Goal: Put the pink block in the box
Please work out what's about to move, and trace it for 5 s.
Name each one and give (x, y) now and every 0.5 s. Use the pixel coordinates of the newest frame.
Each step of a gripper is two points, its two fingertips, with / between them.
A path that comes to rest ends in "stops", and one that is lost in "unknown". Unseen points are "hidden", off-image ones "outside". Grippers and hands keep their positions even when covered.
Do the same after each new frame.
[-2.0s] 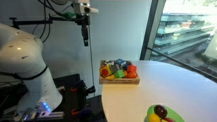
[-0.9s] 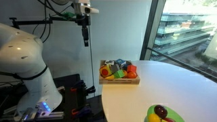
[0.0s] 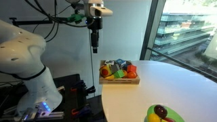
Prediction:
gripper: (95, 53)/(96, 47) (101, 63)/(102, 55) (106, 76)/(107, 66) (107, 78)/(108, 68) (107, 78)/(108, 68) (107, 78)/(108, 68) (106, 80)/(107, 69) (110, 85)/(110, 74) (115, 97)/(114, 84) (121, 110)/(117, 95) (126, 117)/(119, 100)

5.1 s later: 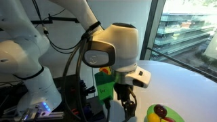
gripper: (126, 118)/(119, 100) (126, 117)/(119, 100) (125, 119)/(118, 102) outside/(121, 107) outside/(125, 114) outside/(129, 121) outside outside outside outside outside/(135, 114)

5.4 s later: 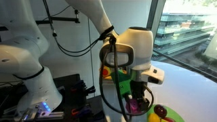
pink block: (134, 107) (131, 93) (130, 87) (130, 86) (129, 83) (130, 75) (130, 68) (127, 63) (122, 62) (121, 64) (124, 67)
gripper: (139, 112)/(134, 102) (136, 95)/(131, 88) (134, 88)/(130, 82) (134, 88)/(130, 82) (134, 85)/(129, 80) (134, 76)/(129, 72) (135, 68)/(130, 65) (132, 62)/(127, 60) (126, 62)/(121, 60) (123, 63)/(120, 61) (124, 64)/(118, 60)

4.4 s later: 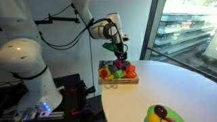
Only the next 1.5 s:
pink block: (120, 63) (124, 67) stops

